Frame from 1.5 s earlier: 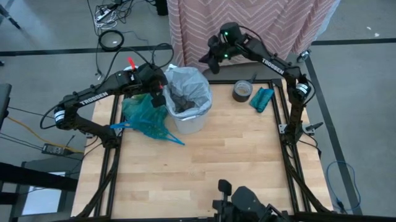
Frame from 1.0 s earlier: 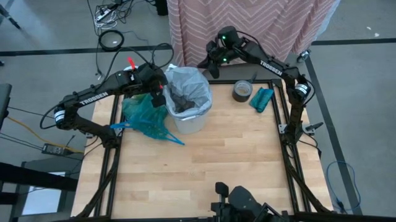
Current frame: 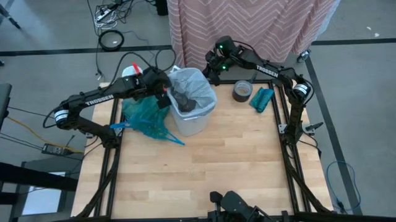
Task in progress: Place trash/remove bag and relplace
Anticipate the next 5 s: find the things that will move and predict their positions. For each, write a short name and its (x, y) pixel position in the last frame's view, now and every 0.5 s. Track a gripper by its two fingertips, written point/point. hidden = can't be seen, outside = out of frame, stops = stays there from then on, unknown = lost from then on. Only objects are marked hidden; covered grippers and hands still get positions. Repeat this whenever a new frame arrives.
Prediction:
robot's left gripper: (166, 86)/(167, 86) (171, 87)/(172, 87) (172, 81)/(173, 82) (168, 81)/(170, 86) (162, 87)/(163, 94) (164, 79)/(166, 86) (160, 74)/(163, 82) (157, 83)/(160, 90) (141, 74)/(145, 79) (151, 86)/(152, 87) (153, 86)/(153, 86)
robot's right gripper: (197, 78)/(197, 78) (197, 80)/(197, 80) (199, 76)/(199, 76) (201, 75)/(201, 72) (201, 75)/(202, 71) (205, 71)/(206, 67) (210, 74)/(211, 70) (214, 72)/(215, 68) (219, 79)/(220, 78) (224, 91)/(224, 91) (229, 98)/(229, 98)

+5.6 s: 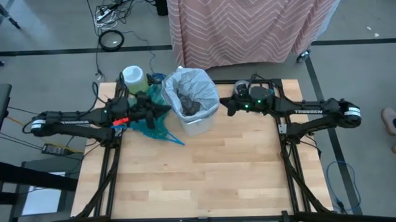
robot's left gripper: (171, 107)/(171, 107) (178, 113)/(178, 113) (185, 123)/(185, 123) (185, 124)/(185, 124) (186, 126)/(186, 126) (175, 125)/(175, 126) (141, 95)/(141, 95) (140, 105)/(140, 105) (144, 117)/(144, 117) (152, 122)/(152, 122) (155, 126)/(155, 126)
robot's right gripper: (217, 100)/(217, 100) (215, 105)/(215, 105) (215, 110)/(215, 110) (217, 116)/(217, 116) (219, 116)/(219, 116) (227, 114)/(227, 114) (268, 99)/(268, 99) (264, 107)/(264, 107) (255, 117)/(255, 117) (247, 123)/(247, 123) (246, 122)/(246, 122)

